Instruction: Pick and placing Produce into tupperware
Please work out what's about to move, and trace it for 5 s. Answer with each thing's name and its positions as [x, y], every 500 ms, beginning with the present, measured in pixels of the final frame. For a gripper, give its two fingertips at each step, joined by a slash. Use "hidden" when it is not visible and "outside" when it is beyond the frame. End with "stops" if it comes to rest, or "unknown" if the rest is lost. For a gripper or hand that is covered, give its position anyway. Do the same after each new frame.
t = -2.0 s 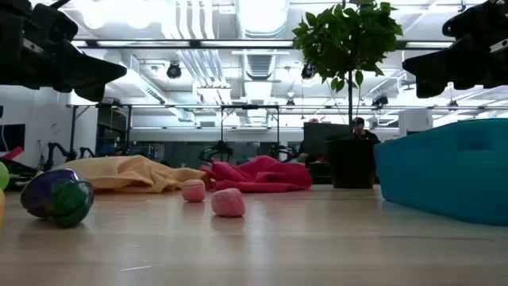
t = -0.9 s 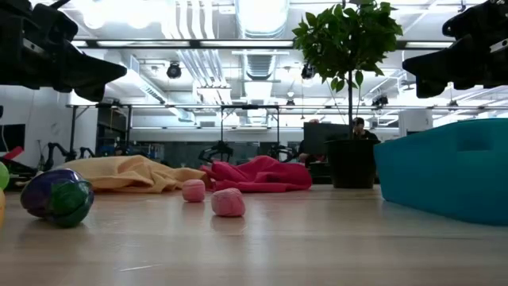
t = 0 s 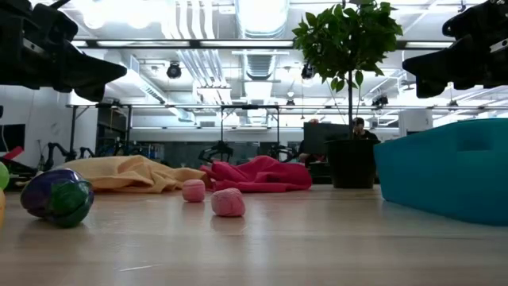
robot's left gripper: [124, 81]/[124, 81] [124, 81]/[124, 81] [124, 81]/[124, 81] [124, 81]/[124, 81] [124, 81]/[124, 81] [124, 80]/[124, 80] [127, 52]/[127, 52] [127, 9]/[127, 8] outside outside [183, 15]/[181, 6]
robot's right gripper: [402, 65]/[402, 65] [402, 65]/[402, 65] [402, 65]/[402, 65] [402, 65]/[402, 65] [402, 65]/[402, 65] [402, 65]/[402, 65] [402, 47]/[402, 47] outside outside [305, 15]/[300, 30] [280, 45]/[278, 59]

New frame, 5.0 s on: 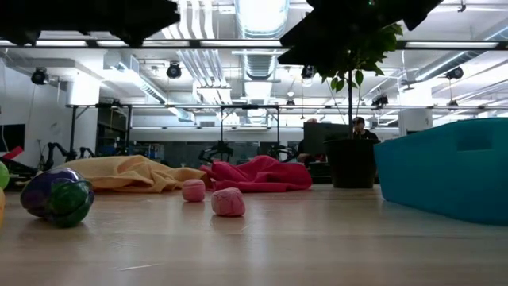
small pink toy produce: [194, 191] [194, 191] [194, 191] [194, 191] [194, 191] [194, 191] [194, 191] [256, 154] [317, 117] [379, 80] [402, 96]
robot's left gripper: [183, 15]/[181, 6] [205, 82]/[202, 77] [207, 141]/[199, 132] [197, 166]/[189, 158] [195, 190]/[187, 186] [205, 199]/[199, 196] [200, 197]/[198, 196] [258, 133]/[256, 132] [321, 100]/[321, 98] [386, 84]/[388, 83] [414, 95]/[416, 94]
robot's right gripper: [280, 45]/[278, 59] [285, 27]/[282, 40] [287, 33]/[283, 43] [288, 35]/[284, 45] [288, 35]/[284, 46] [289, 38]/[285, 48] [289, 40]/[286, 50] [292, 31]/[288, 41] outside/[301, 5] outside outside

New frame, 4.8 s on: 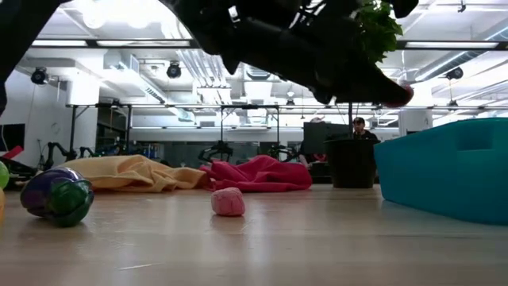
wrinkled pink toy produce: [228, 203] [228, 203] [228, 203] [228, 203] [228, 203] [228, 203] [228, 203] [224, 202] [221, 202] [222, 201] [265, 183]
robot's left gripper: [404, 98]/[407, 97] [411, 97]/[414, 97] [407, 98]/[413, 96] [399, 108]/[404, 107] [306, 118]/[303, 116] [260, 116]/[245, 115] [241, 143]/[220, 144] [237, 198]/[215, 203] [233, 206]/[212, 212] [232, 211]/[216, 215] [273, 193]/[270, 194]
robot's right gripper: outside outside outside outside outside outside outside/[357, 6] [356, 5]/[348, 19] [357, 3]/[350, 16] stops

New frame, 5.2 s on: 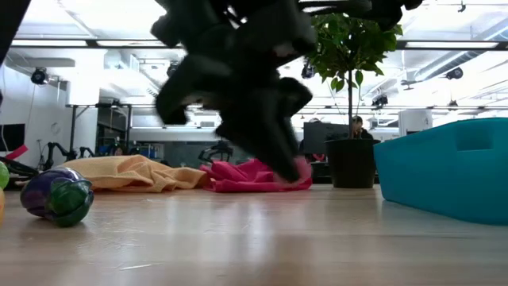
wrinkled pink toy produce: [293, 172] [352, 143] [410, 114] [461, 106] [446, 128] [441, 130] hidden hidden hidden hidden hidden
robot's left gripper: [302, 174]/[299, 175] [368, 93]/[367, 94] [417, 40]/[417, 41] [469, 103]/[470, 104] [447, 125]/[449, 128] [445, 125]/[448, 130] [452, 122]/[456, 127] [440, 93]/[450, 104] [356, 69]/[357, 70] outside outside
robot's right gripper: outside/[349, 13] outside/[349, 8] outside outside outside outside outside outside outside outside outside

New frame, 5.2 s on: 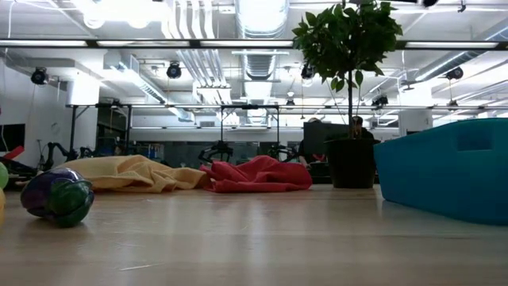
robot's left gripper: outside outside outside outside outside outside outside [161, 21]/[150, 12] [157, 79]/[136, 74] [138, 111]/[114, 106] [115, 117]/[93, 105]

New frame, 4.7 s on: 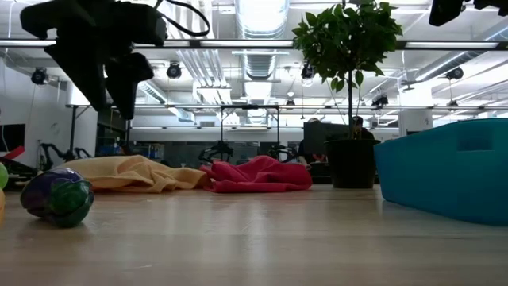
yellow-orange toy carrot: hidden hidden hidden hidden hidden hidden hidden [107, 180] [233, 97] [318, 65] [408, 51]
robot's left gripper: [130, 116]/[105, 108] [112, 119]/[87, 107] [104, 124]/[69, 115] [95, 172]/[50, 177] [80, 200]/[26, 212] [64, 205]/[35, 210] [58, 207]/[56, 207] [108, 180]/[108, 181] [243, 101]/[243, 101] [317, 68]/[317, 68] [414, 55]/[414, 55]

